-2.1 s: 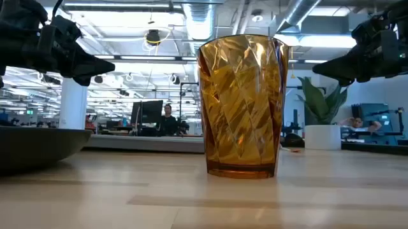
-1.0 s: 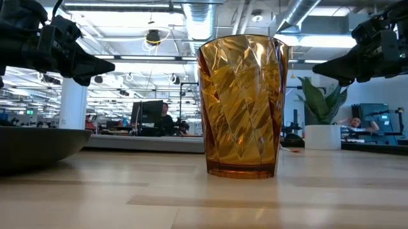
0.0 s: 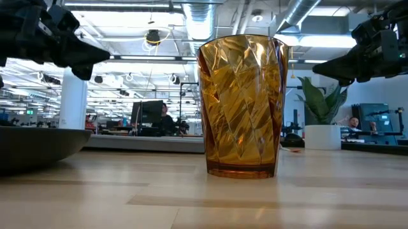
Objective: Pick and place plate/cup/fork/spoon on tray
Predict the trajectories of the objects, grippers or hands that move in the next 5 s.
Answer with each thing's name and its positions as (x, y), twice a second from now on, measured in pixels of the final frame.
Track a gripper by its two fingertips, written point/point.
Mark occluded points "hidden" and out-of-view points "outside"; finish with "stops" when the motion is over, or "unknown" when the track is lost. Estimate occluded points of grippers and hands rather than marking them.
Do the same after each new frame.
dark round plate: (31, 149) (31, 149) (31, 149) (31, 149) (31, 149) (31, 149) (31, 149) (34, 138) (53, 83) (74, 60) (98, 86)
robot's left gripper: (109, 57)/(109, 57) (103, 55)/(103, 55) (101, 63)/(101, 63) (52, 44)/(52, 44) outside outside outside outside outside (95, 37)/(95, 37) (140, 87)/(140, 87)

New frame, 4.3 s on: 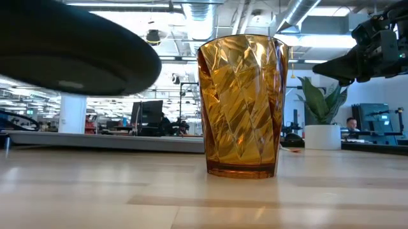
dark round plate: (64, 50) (88, 76) (113, 102) (133, 124) (133, 131) (133, 134) stops
robot's left gripper: (29, 12)/(29, 12) (135, 69)/(135, 69) (145, 109)/(145, 109) (148, 116)/(148, 116) (144, 130)/(144, 130) (148, 128)/(149, 128) (188, 99)/(189, 98) (198, 59)/(198, 59) (184, 46)/(184, 46) (177, 26)/(177, 26) (209, 29)/(206, 26)
robot's right gripper: (314, 70)/(313, 71) (314, 70)/(313, 71) (314, 70)/(313, 72) (314, 70)/(313, 71) (314, 70)/(313, 71) (314, 70)/(313, 71) (314, 70)/(313, 71) (314, 56)/(312, 58) (310, 37)/(310, 37) (290, 55)/(290, 55) (285, 63)/(285, 63)

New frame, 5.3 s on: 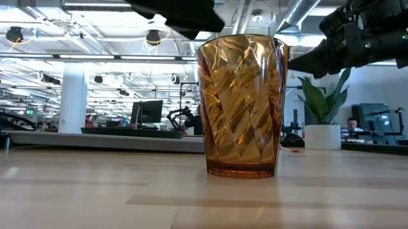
amber faceted cup: (242, 105) (242, 105) (242, 105) (233, 101) (196, 91) (137, 84) (110, 94) (105, 115) (105, 119) stops
robot's left gripper: (221, 29)/(212, 21) (209, 41)/(196, 36) (217, 39)/(204, 36) (212, 70)/(196, 69) (196, 42)/(195, 42) (137, 56)/(137, 56) (117, 89)/(117, 89) (116, 106)/(116, 106) (116, 110)/(116, 110) (114, 113)/(114, 113) (113, 114)/(115, 114)

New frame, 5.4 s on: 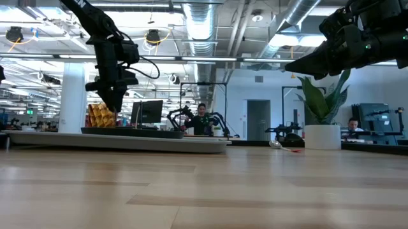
dark round plate: (133, 134) (133, 134) (133, 134) (133, 134) (133, 134) (133, 134) (135, 134) (141, 136) (144, 137) (171, 135) (177, 138)
amber faceted cup: (103, 121) (103, 121) (103, 121) (103, 121) (103, 121) (103, 121) (106, 121) (115, 121) (113, 121) (129, 120) (135, 120)
gray rectangular tray: (117, 142) (117, 142) (117, 142) (117, 142) (117, 142) (117, 142) (119, 142) (123, 145) (129, 148) (162, 148) (169, 151)
robot's left gripper: (114, 112)/(118, 112) (120, 91)/(122, 91) (136, 49)/(136, 49) (135, 43)/(135, 43) (136, 43)/(136, 43) (135, 44)/(135, 44) stops
robot's right gripper: (286, 65)/(285, 65) (286, 65)/(285, 66) (279, 66)/(279, 66) (244, 92)/(242, 92) (222, 131)/(217, 126) (218, 151)/(213, 144) (218, 148)/(215, 145) (235, 156)/(231, 153) (270, 169)/(264, 166) (319, 158)/(311, 155) (337, 167)/(325, 163)

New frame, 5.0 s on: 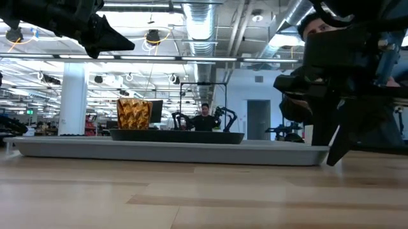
dark round plate: (177, 138) (178, 138) (178, 138) (178, 138) (183, 138) (185, 138) (186, 138) (192, 139) (192, 139) (192, 139) (197, 139)
gray rectangular tray: (169, 151) (173, 151) (173, 151) (173, 151) (180, 152) (181, 152) (184, 152) (192, 153) (192, 153) (194, 154) (199, 157)
robot's left gripper: (134, 47)/(134, 47) (130, 48)/(130, 48) (91, 47)/(91, 47) (47, 103)/(47, 103) (30, 139)/(30, 139) (41, 117)/(41, 117) (17, 134)/(17, 134) (31, 121)/(31, 121) (28, 136)/(28, 136) (21, 155)/(21, 155) (20, 148)/(20, 148)
robot's right gripper: (337, 167)/(325, 163) (342, 163)/(319, 156) (324, 112)/(323, 111) (307, 67)/(307, 67) (307, 67)/(307, 67) (320, 102)/(320, 102) (340, 153)/(339, 153) (362, 144)/(361, 144) (357, 143)/(357, 143) (359, 154)/(358, 154) (406, 162)/(405, 162)

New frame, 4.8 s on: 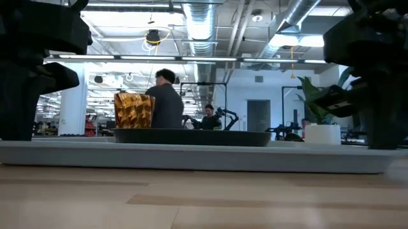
dark round plate: (192, 139) (205, 139) stops
red-handled fork: hidden hidden hidden hidden hidden hidden hidden hidden (382, 95) (333, 127) (335, 142)
robot's left gripper: (21, 149)/(21, 149) (18, 147)/(18, 147) (37, 90)/(37, 90) (89, 33)/(89, 33) (97, 44)/(97, 44) (96, 46)/(96, 46) (95, 50)/(95, 50) (95, 50)/(95, 50) (98, 50)/(98, 50) stops
robot's right gripper: (381, 156)/(380, 156) outside (388, 100)/(387, 100) outside outside outside outside outside (385, 94)/(386, 94) (308, 123)/(309, 124) (314, 145)/(316, 145)

